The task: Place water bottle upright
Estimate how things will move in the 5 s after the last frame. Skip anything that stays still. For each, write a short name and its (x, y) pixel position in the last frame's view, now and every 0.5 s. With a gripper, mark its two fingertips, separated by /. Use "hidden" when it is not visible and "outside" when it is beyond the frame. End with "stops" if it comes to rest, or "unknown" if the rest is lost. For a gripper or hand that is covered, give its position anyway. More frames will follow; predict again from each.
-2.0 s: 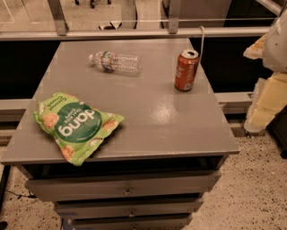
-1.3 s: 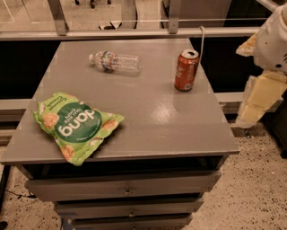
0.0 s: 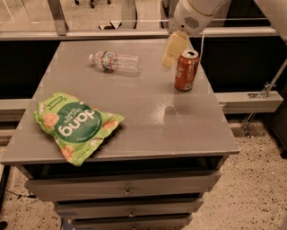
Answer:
robot gripper with yellow fingers: (165, 69)/(173, 19) (165, 69)/(173, 19) (146, 68)/(157, 22) (119, 66)/(133, 24) (101, 62)/(115, 26) (90, 60)/(103, 27) (87, 64)/(100, 28) (89, 67)/(99, 33) (92, 71)/(100, 38) (95, 73)/(102, 44) (98, 72)/(103, 50)

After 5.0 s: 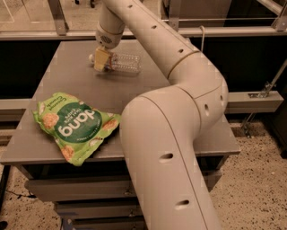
clear plastic water bottle: (116, 62) (115, 63) (115, 58) (114, 52) (112, 53) (116, 63) (125, 60) (131, 52) (133, 48) (132, 48) (136, 52)
robot gripper with yellow fingers: (98, 72)/(103, 50) (99, 69)/(101, 54) (98, 62)/(100, 49) (94, 52)/(99, 39) (91, 47)/(97, 35) (95, 53)/(104, 41) (107, 48)/(116, 37) (114, 39)/(126, 30) (117, 35)/(130, 26) (117, 33)/(132, 25) (123, 38)/(137, 30)

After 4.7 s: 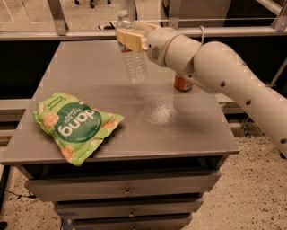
clear plastic water bottle: (132, 48) (138, 54) (148, 63) (160, 69) (171, 71) (180, 74) (184, 77) (187, 79) (186, 80) (184, 80) (182, 80)
robot gripper with yellow fingers: (117, 34)/(132, 25) (126, 41)/(140, 32) (138, 47)/(153, 39) (152, 52)/(167, 45) (166, 55)/(180, 48) (176, 59)/(190, 51) (182, 63)/(195, 55) (187, 67)/(199, 58) (187, 69)/(199, 58) (184, 70)/(197, 57) (182, 70)/(194, 57)

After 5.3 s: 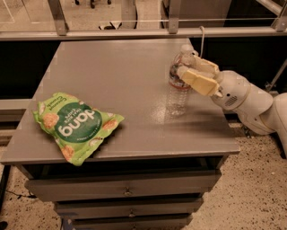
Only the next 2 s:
robot gripper with yellow fingers: (180, 71)/(192, 59) (179, 73)/(192, 60) (180, 74)/(193, 61) (183, 86)/(193, 57) (185, 97)/(193, 53)

